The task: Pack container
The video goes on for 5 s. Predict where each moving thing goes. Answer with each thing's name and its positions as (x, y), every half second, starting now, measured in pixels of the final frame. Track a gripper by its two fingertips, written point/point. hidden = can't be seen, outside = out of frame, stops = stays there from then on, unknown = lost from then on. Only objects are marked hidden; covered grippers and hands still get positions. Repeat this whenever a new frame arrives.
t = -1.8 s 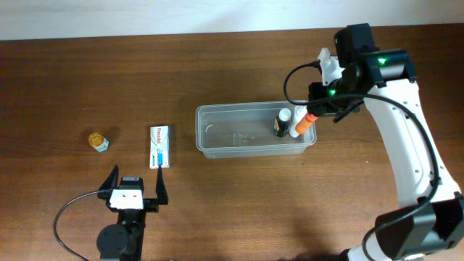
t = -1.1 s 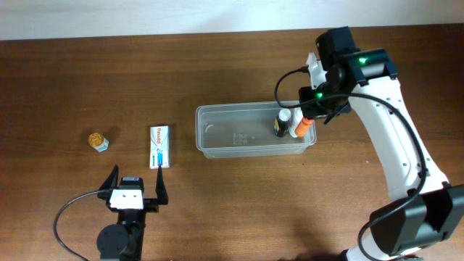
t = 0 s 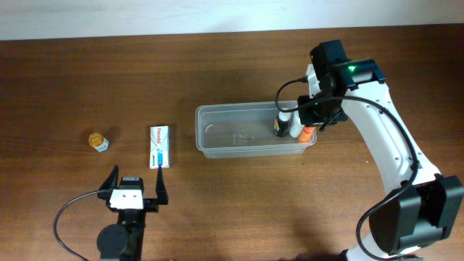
robot's left gripper: (119, 167)/(159, 167) (119, 167)/(159, 167) (119, 167)/(159, 167) (119, 167)/(159, 167) (119, 167)/(159, 167) (119, 167)/(159, 167) (119, 167)/(159, 167) (119, 167)/(159, 167) (119, 167)/(159, 167) (119, 162)/(160, 164) (123, 150)/(165, 158)
robot's right gripper: (305, 121)/(313, 121) (305, 121)/(312, 120) (302, 126)/(313, 126) (301, 126)/(313, 125) (316, 92)/(343, 91) (381, 89)/(422, 102) (403, 91)/(443, 110) (399, 96)/(437, 115) stops

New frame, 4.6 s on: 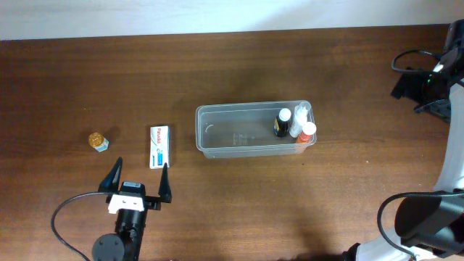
robot's left gripper: (121, 159)/(163, 163) (123, 141)/(165, 149) (134, 120)/(171, 128) (134, 133)/(169, 134) (137, 142)/(170, 141) (143, 148)/(174, 146) (144, 152)/(174, 150) (144, 149)/(174, 147) (142, 150)/(173, 148) (142, 150)/(171, 148) (148, 149)/(165, 148)

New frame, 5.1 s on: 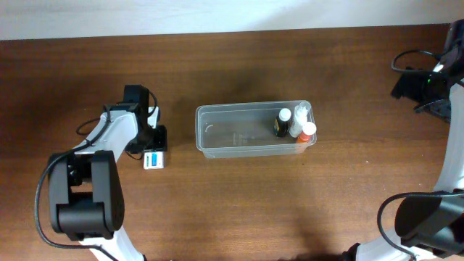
white Panadol box: (154, 147) (153, 141) (157, 130) (183, 99) (228, 112) (236, 119) (234, 131) (233, 136) stops
robot's left gripper: (148, 149)/(165, 148) (151, 150)/(163, 149) (147, 131)/(160, 130) (179, 97)/(192, 100) (235, 106)/(243, 117) (238, 108)/(245, 122) (238, 111)/(245, 126) (221, 81)/(245, 108) (132, 90)/(170, 93) (88, 112)/(124, 101) (81, 149)/(111, 129)

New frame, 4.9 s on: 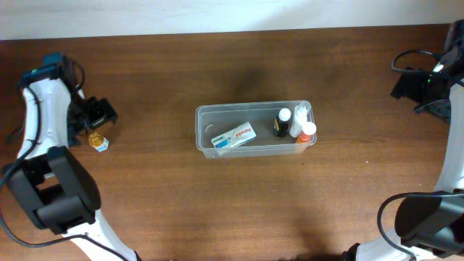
small jar with gold lid: (99, 142) (99, 142) (99, 142) (99, 142) (99, 142) (99, 142) (99, 142) (99, 142) (99, 142) (99, 139) (109, 127)
robot's left gripper: (84, 142)/(115, 123) (82, 152)/(111, 132) (81, 147)/(110, 127) (82, 145)/(110, 126) (87, 153)/(115, 134) (86, 149)/(113, 131) (92, 149)/(111, 136) (94, 148)/(109, 138) (96, 147)/(107, 140) (97, 147)/(108, 140) (91, 130)/(103, 122)

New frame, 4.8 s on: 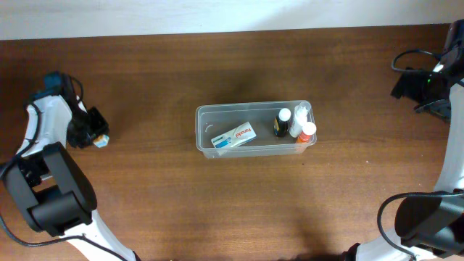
small jar with gold lid: (99, 138) (125, 110) hidden hidden hidden hidden hidden (258, 138) stops
robot's left gripper: (96, 144)/(107, 136) (105, 109)/(118, 102) (172, 97)/(186, 95) (226, 99)/(240, 102) (247, 105)/(260, 108) (259, 119)/(271, 123) (260, 128)/(272, 132) (258, 133)/(269, 137) stops

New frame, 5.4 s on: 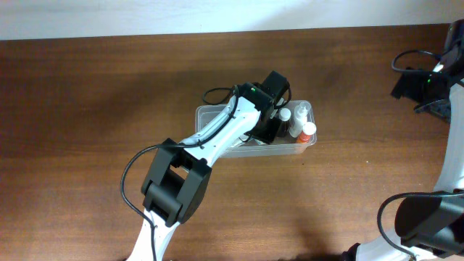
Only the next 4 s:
robot's left gripper: (259, 133)/(270, 138) (256, 132)/(269, 138) (256, 131)/(270, 137) (244, 105)/(262, 112) (205, 90)/(225, 95) (169, 95)/(200, 101) (146, 125)/(194, 135) (148, 137)/(194, 146) (157, 132)/(197, 148)

